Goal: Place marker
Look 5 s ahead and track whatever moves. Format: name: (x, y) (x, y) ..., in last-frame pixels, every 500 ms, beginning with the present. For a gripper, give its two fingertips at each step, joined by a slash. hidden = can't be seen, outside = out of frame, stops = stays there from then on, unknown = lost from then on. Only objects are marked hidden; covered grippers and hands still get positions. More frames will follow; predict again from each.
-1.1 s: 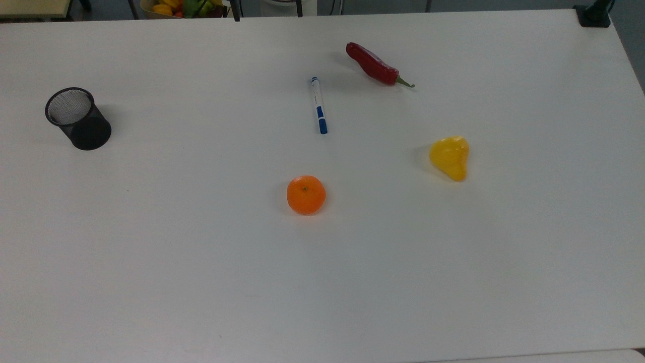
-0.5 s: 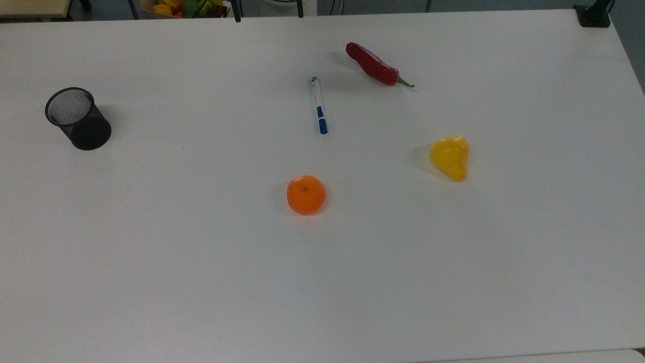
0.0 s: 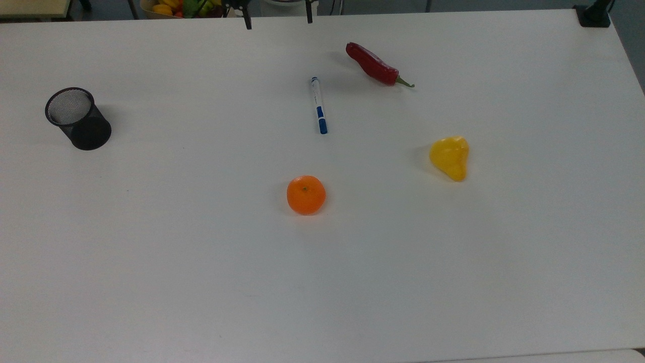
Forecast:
white marker with blue cap: (319, 105) (319, 105) (319, 105) (319, 105) (318, 105) (317, 106) (316, 102) (294, 54) (266, 26) (239, 14) (160, 27)
gripper: (252, 27)/(306, 22) (283, 71)/(330, 64) (287, 102)/(329, 95) (294, 121)/(334, 116) (302, 126)/(331, 122) (311, 127)/(320, 126) (312, 124)/(318, 123) (292, 78)/(300, 78) (260, 32)/(268, 32) (230, 28)/(238, 29) (149, 38)/(158, 39)

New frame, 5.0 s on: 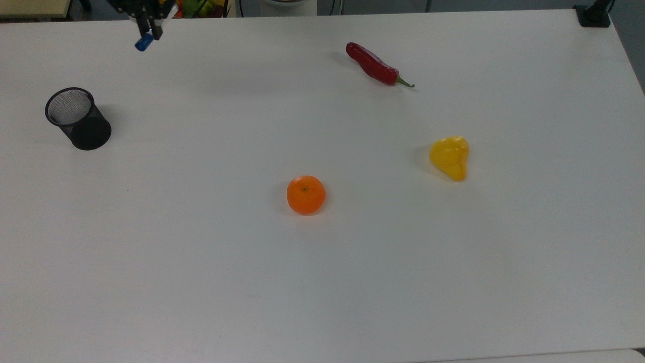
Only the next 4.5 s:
white marker with blue cap: (157, 27) (67, 51) (56, 80) (53, 109) (63, 114) (71, 118) stops
gripper: (146, 38)/(155, 40) (58, 54)/(67, 57) (26, 91)/(34, 94) (37, 117)/(45, 120) (46, 122)/(55, 126) (39, 118)/(64, 128) (16, 99)/(64, 120) (30, 64)/(74, 84) (122, 42)/(171, 56) (202, 31)/(256, 37)

